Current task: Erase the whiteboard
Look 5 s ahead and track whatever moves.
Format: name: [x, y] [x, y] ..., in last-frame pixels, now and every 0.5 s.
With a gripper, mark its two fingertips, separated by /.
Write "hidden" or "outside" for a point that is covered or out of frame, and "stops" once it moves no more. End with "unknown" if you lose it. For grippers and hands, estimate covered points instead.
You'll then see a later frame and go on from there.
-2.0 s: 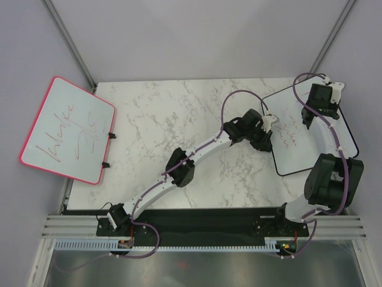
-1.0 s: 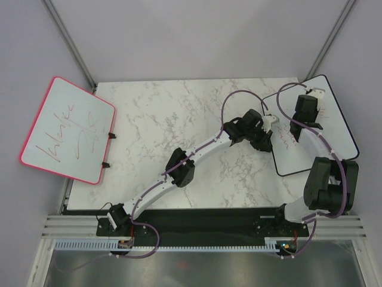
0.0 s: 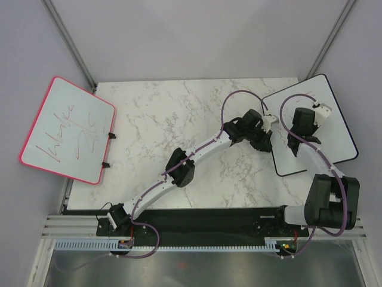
small black eraser: hidden hidden hidden hidden hidden hidden hidden hidden hidden [327, 103] [319, 104]
robot's right gripper: [304, 131]/[304, 131] [297, 132]/[297, 132] [321, 118]/[321, 118] [325, 109]/[325, 109] [316, 109]/[316, 109] [324, 104]/[324, 104] [315, 104]/[315, 104] [342, 123]/[342, 123] [315, 103]/[315, 103] [328, 105]/[328, 105] [321, 106]/[321, 106]

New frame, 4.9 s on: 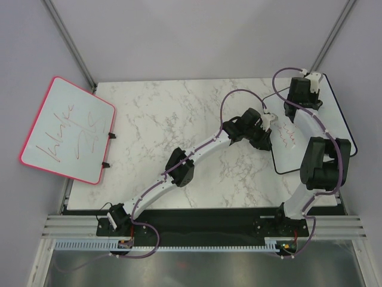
small black eraser: [316, 106] [331, 98] [332, 98] [331, 99] [331, 104] [335, 104] [320, 102] [316, 100] [323, 99] [322, 93] [319, 82]
robot's right gripper: [318, 108]/[318, 108] [338, 93]/[338, 93] [322, 104]/[322, 104] [334, 98]/[334, 98] [326, 107]/[326, 107] [340, 103]/[340, 103] [312, 103]/[312, 103] [327, 97]/[327, 97] [324, 99]/[324, 99] [320, 99]/[320, 99] [320, 81]/[320, 81]

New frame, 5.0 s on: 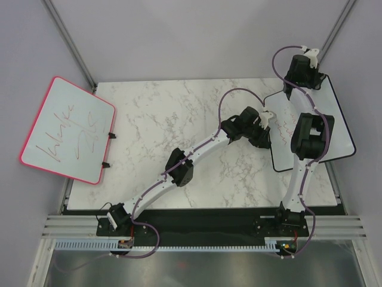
small black eraser: [320, 81] [311, 86] [309, 88] [309, 89] [314, 87] [313, 87] [316, 86] [322, 81] [314, 87] [312, 86] [317, 83]
robot's right gripper: [321, 81]/[321, 81] [302, 90]/[302, 90] [324, 82]/[324, 82] [308, 91]/[308, 91] [325, 83]/[325, 83] [309, 86]/[309, 86] [316, 87]/[316, 87] [326, 79]/[326, 79] [314, 88]/[314, 88] [312, 87]/[312, 87] [319, 83]/[319, 83]

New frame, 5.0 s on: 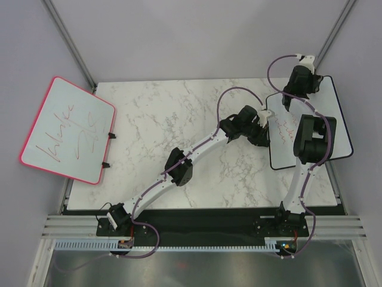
small black eraser: [317, 83] [319, 89] [321, 95] [322, 87] [319, 87] [317, 96] [316, 95] [311, 93] [306, 90] [302, 98] [302, 94]
robot's right gripper: [319, 83]/[319, 83] [322, 84]/[322, 84] [323, 98]/[323, 98] [324, 84]/[324, 84] [322, 82]/[322, 82] [317, 100]/[317, 100] [319, 86]/[319, 86] [312, 102]/[312, 102] [307, 89]/[307, 89] [304, 100]/[304, 100] [304, 95]/[304, 95]

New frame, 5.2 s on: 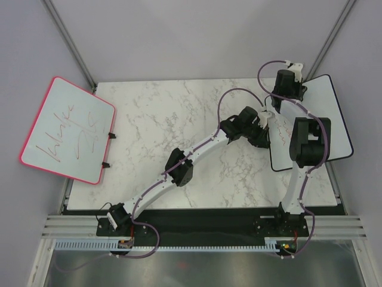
small black eraser: [301, 93] [303, 116] hidden hidden [284, 143] [282, 130] [288, 140] hidden hidden hidden hidden
robot's left gripper: [266, 145]/[267, 146] [266, 145]/[267, 147] [266, 145]/[267, 147] [266, 145]/[267, 147] [266, 145]/[267, 147] [266, 145]/[267, 146] [266, 146]/[268, 147] [267, 147]/[268, 149] [270, 154]/[271, 156] [269, 155]/[272, 157] [269, 154]/[274, 159]
robot's right gripper: [303, 93]/[303, 93] [303, 118]/[303, 118] [298, 127]/[298, 127] [296, 124]/[296, 124] [294, 142]/[294, 142] [290, 130]/[290, 130] [298, 139]/[298, 139] [300, 138]/[300, 138] [301, 131]/[301, 131] stops

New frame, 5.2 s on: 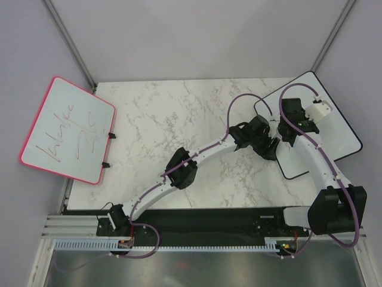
robot's left gripper: [268, 154]/[275, 160] [267, 155]/[275, 161] [257, 153]/[265, 160] [230, 144]/[237, 151] [243, 124]/[247, 139] [248, 118]/[249, 133] [254, 113]/[257, 128] [250, 115]/[254, 127] [243, 112]/[246, 122] [241, 109]/[245, 120] [240, 108]/[246, 119]
robot's right gripper: [299, 128]/[299, 128] [298, 126]/[298, 126] [297, 123]/[297, 123] [295, 115]/[295, 115] [294, 110]/[294, 110] [295, 108]/[295, 108] [296, 107]/[296, 107] [290, 108]/[290, 108] [276, 118]/[276, 118] [289, 117]/[289, 117] [293, 111]/[293, 111]

